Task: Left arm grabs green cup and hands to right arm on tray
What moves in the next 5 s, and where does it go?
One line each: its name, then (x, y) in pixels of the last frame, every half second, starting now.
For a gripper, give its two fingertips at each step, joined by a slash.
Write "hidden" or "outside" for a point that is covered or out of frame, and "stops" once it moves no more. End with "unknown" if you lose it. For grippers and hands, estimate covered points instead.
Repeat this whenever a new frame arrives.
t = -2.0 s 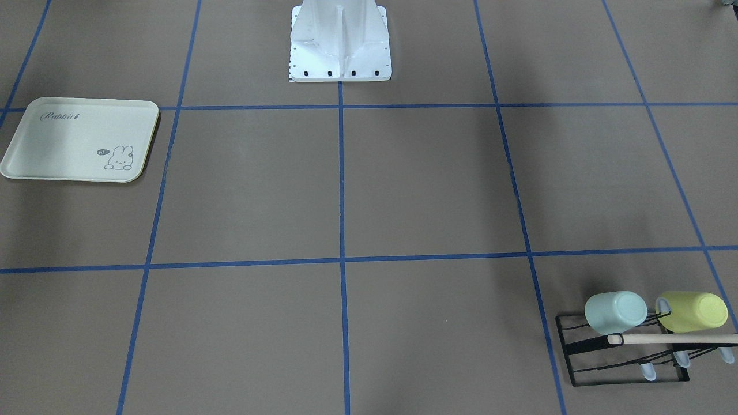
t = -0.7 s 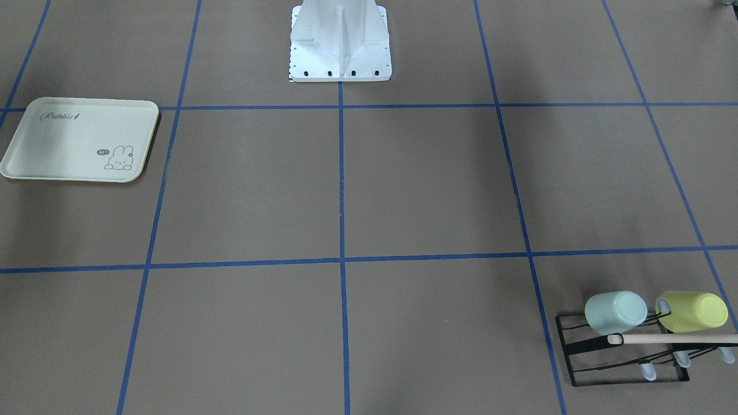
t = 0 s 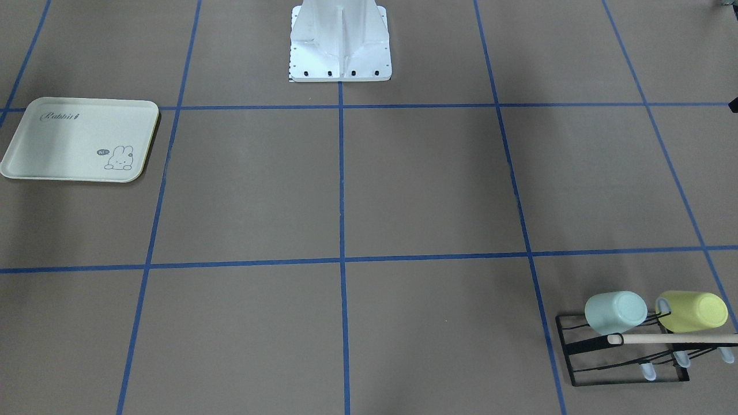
pale green cup: (616, 311) (616, 311) (616, 311) (616, 311) (616, 311) (616, 311) (616, 311) (616, 311) (617, 312) (618, 312) (602, 278)
robot's left gripper: outside/(732, 111) outside/(721, 114) (726, 152)/(680, 146) (683, 225)/(631, 221) (660, 272)/(607, 268) (651, 300)/(599, 295) (646, 311)/(595, 307) (641, 312)/(596, 309) (645, 316)/(602, 312) (641, 315)/(604, 312) (665, 295)/(624, 292)

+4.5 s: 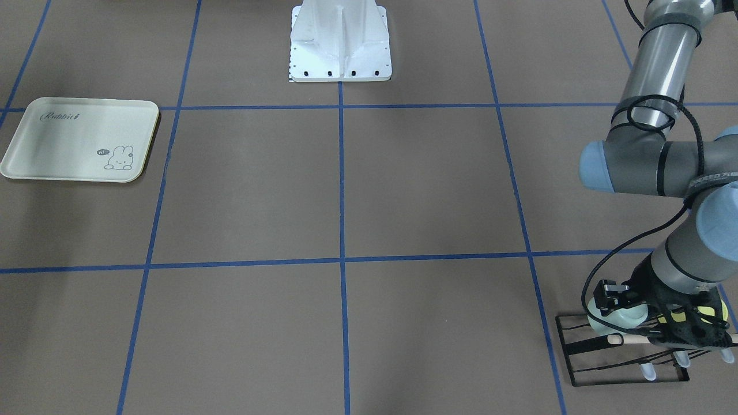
pale green cup: (618, 312) (602, 277) (586, 242) (559, 207) (501, 170) (443, 133) (391, 91) (357, 37) (331, 14) (322, 6) (316, 4)
robot's left gripper: (641, 315)/(604, 312) (666, 294)/(624, 291) (672, 250)/(627, 248) (561, 189)/(526, 191) (475, 157)/(447, 159) (440, 139)/(422, 140) (410, 90)/(401, 87) (373, 34)/(368, 28) (350, 10)/(344, 4) (338, 3)/outside outside
robot's right gripper: outside outside (7, 179)/outside (77, 193)/(30, 204) (202, 163)/(160, 174) (249, 121)/(217, 139) (274, 83)/(250, 108) (294, 36)/(287, 70) (299, 10)/(300, 48) outside/(310, 27) outside/(309, 17)

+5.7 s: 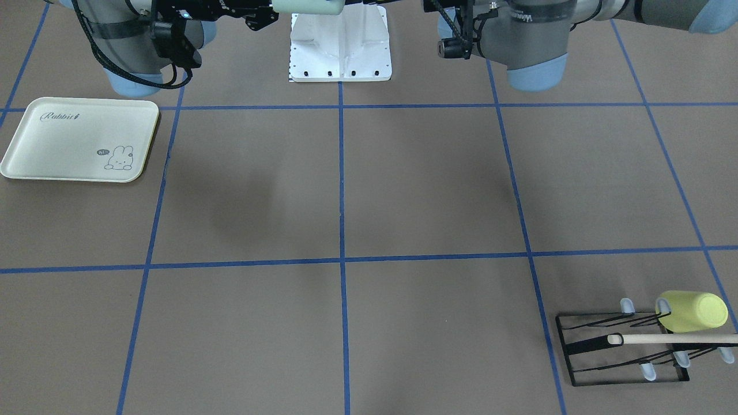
pale green cup: (308, 1) (283, 6) (257, 85) (196, 135) (132, 172) (81, 202) (47, 230) (54, 194) (61, 156) (67, 135) (71, 133)
robot's left gripper: outside outside (365, 44)/(358, 31) (378, 87)/(364, 81) (381, 100)/(363, 98) (382, 104)/(363, 104) (383, 104)/(363, 104) (391, 115)/(368, 116) stops
robot's right gripper: outside/(307, 3) (282, 14)/(283, 15) (254, 93)/(254, 94) (197, 155)/(196, 156) (120, 173)/(119, 173) (69, 205)/(69, 205) (33, 230)/(32, 230) (10, 177)/(7, 178) (39, 147)/(38, 147) (53, 137)/(51, 137) (55, 135)/(53, 135)

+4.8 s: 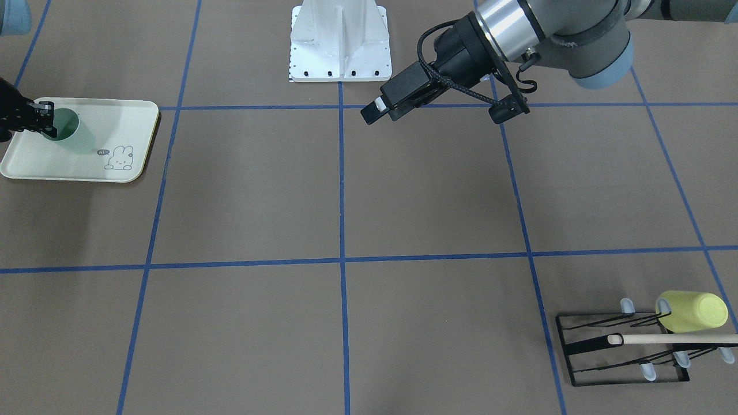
robot's left gripper: (388, 117)/(364, 118) (388, 116)/(364, 117) (393, 117)/(370, 118) (468, 157)/(437, 153) (622, 197)/(577, 192) outside/(710, 170) outside outside outside outside outside
robot's right gripper: (55, 135)/(53, 135) (57, 134)/(52, 135) (59, 128)/(20, 134) (27, 149)/outside outside outside outside stops

